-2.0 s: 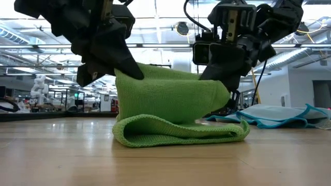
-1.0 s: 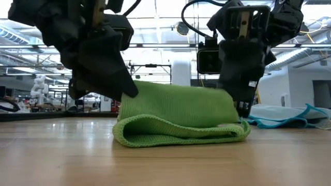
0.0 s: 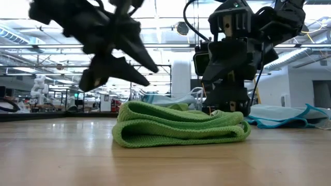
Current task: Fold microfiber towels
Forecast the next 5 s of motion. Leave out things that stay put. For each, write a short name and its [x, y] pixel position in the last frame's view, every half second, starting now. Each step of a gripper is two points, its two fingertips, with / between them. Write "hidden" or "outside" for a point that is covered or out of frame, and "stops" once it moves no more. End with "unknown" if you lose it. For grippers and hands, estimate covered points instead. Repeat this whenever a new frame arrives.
green microfiber towel: [180, 126] [180, 126] [179, 125] [172, 124] [167, 124] [165, 124] [155, 124] [152, 116] [150, 105] [147, 103] [146, 108]
robot's left gripper: [148, 83]/[155, 71] [126, 120]/[146, 105] [115, 125]/[136, 111] [120, 129]/[131, 122] [124, 128]/[124, 127] [125, 127]/[125, 127] [127, 126]/[127, 126] [135, 103]/[135, 103] [127, 76]/[127, 76] [115, 80]/[115, 80] [122, 87]/[122, 86]
robot's right gripper: [204, 85]/[207, 103] [192, 88]/[203, 105] [188, 82]/[198, 104] [194, 87]/[202, 108] [178, 71]/[182, 90] [182, 108]/[189, 123] [187, 118]/[190, 128] [184, 120]/[184, 120] [177, 91]/[177, 91] [179, 101]/[179, 101] [180, 103]/[180, 105]

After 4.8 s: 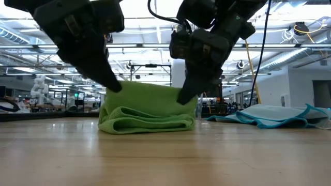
green microfiber towel: [147, 108] [146, 107] [146, 111] [146, 113] [143, 113] [138, 113] [133, 113] [134, 114] [136, 115] [136, 115] [143, 96]
robot's left gripper: [120, 91]/[120, 90] [128, 79]/[127, 71] [135, 58]/[141, 42] [116, 70]/[135, 46] [172, 76]/[176, 70] [151, 131]/[154, 128] [148, 80]/[151, 76] [127, 121]/[131, 118] [130, 137]/[133, 135] [130, 137]/[133, 136] [110, 83]/[116, 78]
robot's right gripper: [181, 105]/[181, 105] [189, 98]/[188, 107] [204, 80]/[200, 94] [199, 78]/[207, 94] [192, 92]/[215, 120] [182, 100]/[208, 126] [179, 101]/[204, 128] [157, 101]/[182, 130] [153, 104]/[173, 131] [159, 121]/[163, 126] [156, 79]/[157, 80]

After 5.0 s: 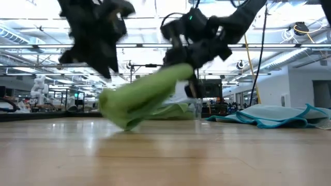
green microfiber towel: [143, 96] [164, 24] [169, 14] [170, 10] [158, 29] [155, 48] [153, 68] [153, 81] [156, 88] [162, 91] [168, 92]
robot's left gripper: [110, 83]/[116, 78] [119, 42]/[133, 26] [165, 8]/outside [167, 2]/outside outside outside outside outside outside outside outside
robot's right gripper: [156, 79]/[157, 80] [175, 15]/[175, 16] outside outside [164, 19]/[164, 20] [162, 43]/[162, 43] [159, 57]/[159, 58] [154, 65]/[154, 66] [164, 80]/[164, 81] [174, 84]/[175, 86] [178, 83]/[186, 89]

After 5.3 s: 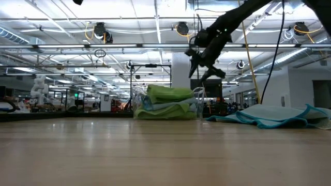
robot's left gripper: outside outside [119, 0]/outside [118, 2]/outside [118, 2]/outside [121, 0]/outside [120, 3]/outside [117, 8]/outside [121, 12]/[126, 1] [130, 33]/[136, 23] [138, 35]/[144, 26]
robot's right gripper: [190, 78]/[198, 83] [174, 65]/[177, 67] [177, 95]/[177, 95] [180, 102]/[180, 102] [166, 86]/[166, 86] [167, 93]/[167, 93] [204, 34]/[204, 34] [256, 30]/[260, 33] [293, 63]/[292, 76] [319, 77]/[304, 91] [316, 91]/[300, 97]

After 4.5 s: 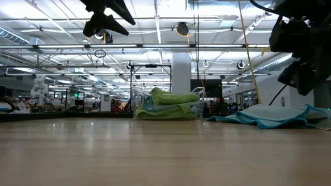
light blue towel with teal trim: [277, 117] [277, 117] [277, 117] [276, 109] [271, 83] [249, 62] [217, 50] [220, 55] [224, 60] [206, 49] [212, 57]
robot's left gripper: [130, 33]/[136, 23] [138, 35]/[144, 26] [138, 36]/[144, 28] [140, 34]/[146, 25] [146, 27]/[152, 17] [177, 15]/outside [174, 41]/[189, 21] [177, 61]/[185, 50] [161, 74]/[170, 63] [151, 72]/[160, 63] [147, 42]/[156, 28]
robot's right gripper: [319, 77]/[304, 91] [316, 91]/[300, 97] [314, 108]/[299, 110] [303, 98]/[302, 98] [251, 5]/[251, 5] outside outside outside outside outside outside

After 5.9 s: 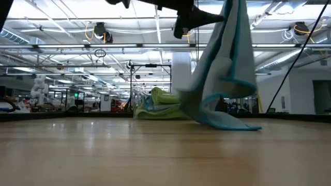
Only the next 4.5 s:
light blue towel with teal trim: [223, 71] [223, 70] [223, 69] [218, 67] [205, 63] [192, 59] [220, 58] [224, 59] [219, 64] [214, 68]
robot's left gripper: [224, 17]/outside [210, 4]/outside [203, 37]/[218, 26] [204, 35]/[218, 23] [220, 16]/outside [188, 54]/[204, 40] [199, 38]/[213, 29] [214, 32]/[224, 18] [215, 35]/[218, 30] [215, 18]/[215, 18]

